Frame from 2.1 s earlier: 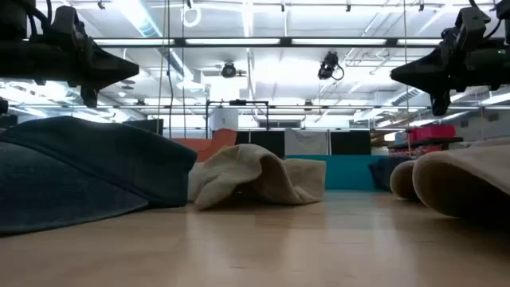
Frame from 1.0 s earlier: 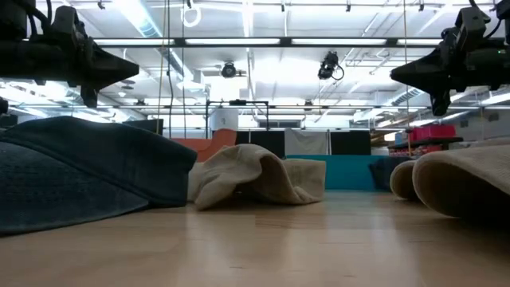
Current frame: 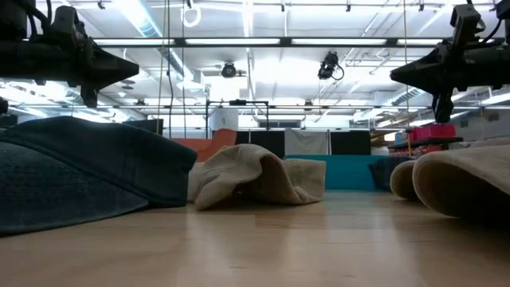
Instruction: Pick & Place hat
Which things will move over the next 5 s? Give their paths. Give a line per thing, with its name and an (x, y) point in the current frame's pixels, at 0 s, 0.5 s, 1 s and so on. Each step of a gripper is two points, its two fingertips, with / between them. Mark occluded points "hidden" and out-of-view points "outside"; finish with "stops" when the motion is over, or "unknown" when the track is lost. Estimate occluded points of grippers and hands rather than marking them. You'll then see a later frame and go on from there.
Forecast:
dark navy cap: (418, 173) (418, 173) (418, 173) (418, 173) (418, 173) (418, 173) (418, 173) (420, 173) (432, 140) (409, 138) (376, 144)
beige cap: (462, 173) (462, 173) (462, 173) (462, 173) (462, 173) (462, 173) (462, 173) (462, 173) (473, 174) hidden hidden
robot's left gripper: (139, 73)/(138, 70) (134, 34)/(133, 30) outside outside outside stops
robot's right gripper: (391, 75)/(390, 79) (393, 52)/(392, 56) outside (395, 37)/(399, 48) (402, 89)/(409, 94) (414, 129)/(423, 127) (422, 154)/(430, 151) (427, 169)/(430, 167) (452, 136)/(452, 136) (351, 73)/(351, 73) (351, 120)/(351, 120)

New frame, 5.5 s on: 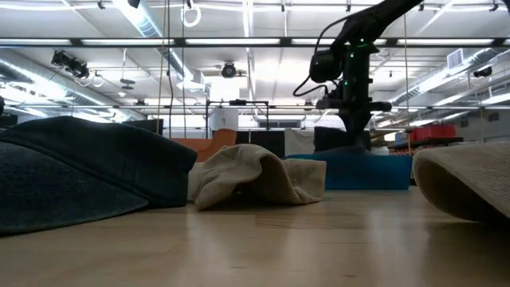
dark navy cap: (343, 151) (340, 163) hidden hidden hidden hidden hidden hidden hidden hidden hidden
dark blue denim cap: (84, 172) (84, 172) (84, 172) (84, 172) (84, 172) (84, 172) (83, 172) (84, 150) (177, 81) (252, 71) (260, 68)
robot's left gripper: outside outside outside outside (136, 24)/outside (70, 80)/(48, 42) (76, 149)/(56, 134) (74, 128)/(74, 126) (225, 28)/(225, 28) (267, 32)/(267, 32) (266, 34)/(266, 34)
robot's right gripper: (353, 142)/(354, 142) (346, 142)/(353, 142) (355, 78)/(360, 82) (368, 26)/(371, 37) (367, 29)/(369, 40) (368, 29)/(369, 39) (368, 29)/(368, 39) (369, 29)/(368, 39) (366, 26)/(365, 37) (323, 20)/(327, 34) (300, 20)/(305, 33)

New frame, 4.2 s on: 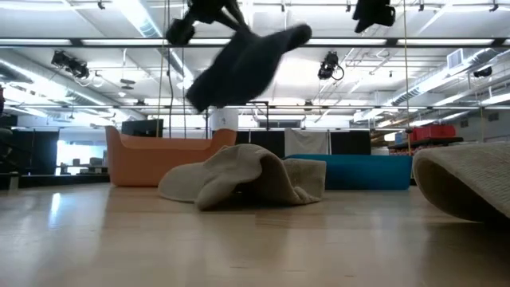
dark blue denim cap: (244, 69) (257, 71) (260, 64) (261, 62) (271, 53) (278, 50) (312, 75) (327, 103) (332, 128) (334, 138) (335, 147)
robot's left gripper: (252, 35)/(252, 34) (261, 42)/(261, 42) (265, 34)/(265, 34) (264, 35)/(264, 35) (269, 22)/(269, 22) (267, 25)/(269, 23) (264, 32)/(270, 23) (265, 32)/(273, 20) stops
robot's right gripper: (354, 20)/(356, 32) (305, 12)/(309, 26) (298, 29)/(304, 41) (301, 39)/(308, 49) (286, 24)/(291, 37) (293, 34)/(294, 35) (318, 54)/(319, 54) (348, 73)/(349, 74) (344, 103)/(344, 103) (344, 126)/(346, 130) (353, 128)/(358, 136)

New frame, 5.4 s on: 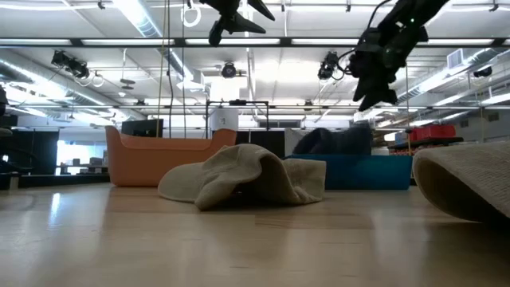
beige cap: (245, 179) (245, 179) (245, 179) (245, 179) (243, 179) (233, 179) (233, 179) (207, 146) (181, 113) (167, 105) (171, 135)
robot's left gripper: (265, 31)/(273, 19) (265, 31)/(273, 19) (268, 36)/(276, 23) (239, 86)/(247, 76) (237, 146)/(247, 141) (230, 168)/(239, 169) (233, 172)/(234, 172) (234, 83)/(234, 83) (195, 61)/(195, 61) (169, 90)/(169, 90) (179, 126)/(179, 126)
robot's right gripper: (355, 100)/(360, 109) (335, 109)/(342, 116) (334, 112)/(339, 117) (350, 66)/(353, 75) (350, 60)/(351, 71) (352, 61)/(353, 71) stops

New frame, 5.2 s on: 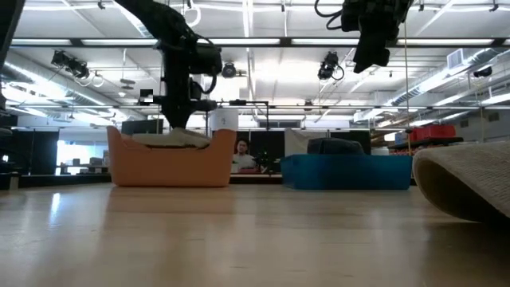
beige cap: (172, 147) (174, 152) (176, 157) (177, 160) (177, 161) hidden hidden hidden hidden hidden hidden
beige cap: (472, 183) (472, 183) (472, 183) (472, 183) (472, 183) (472, 183) (472, 183) (472, 183) (471, 183) (470, 182) (459, 181)
robot's left gripper: (181, 137)/(181, 137) (190, 143)/(192, 143) (191, 145)/(200, 145) (208, 124)/(210, 124) (205, 150)/(205, 150) (203, 150)/(203, 150) (206, 82)/(207, 81) (197, 76)/(206, 69) (197, 77)/(207, 68) (199, 74)/(209, 64) (220, 33)/(229, 10)
robot's right gripper: (356, 62)/(356, 72) (357, 62)/(357, 72) (360, 62)/(360, 72) (379, 47)/(376, 60) (378, 43)/(376, 57) (385, 37)/(381, 53) (448, 39)/(456, 54) (506, 81)/outside outside outside (400, 57)/(401, 58)

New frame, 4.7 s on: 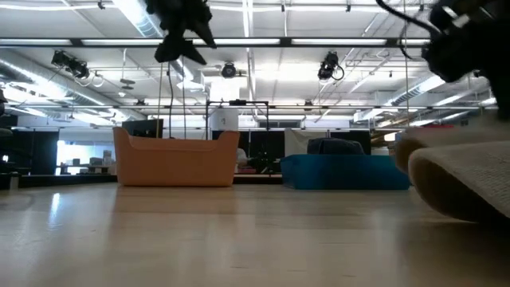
beige cap: (467, 151) (387, 78) (317, 50) (318, 50) (312, 55) (302, 70) (235, 89) (192, 105) (197, 130) (189, 144) (184, 146)
robot's left gripper: (205, 63)/(214, 48) (240, 4)/outside (257, 9)/outside (258, 20)/outside (261, 37)/(269, 20) (264, 33)/(265, 32) (216, 53)/(217, 52) (171, 61)/(171, 61) (192, 99)/(193, 99) (170, 131)/(175, 128) (152, 115)/(164, 108)
robot's right gripper: outside (353, 39)/(353, 40) (311, 25)/(311, 25) (314, 34)/(314, 34) (306, 29)/(306, 29) (303, 35)/(306, 40) (313, 36)/(318, 47) (313, 35)/(318, 46) (313, 34)/(318, 46) (313, 34)/(318, 46) (311, 28)/(316, 41)

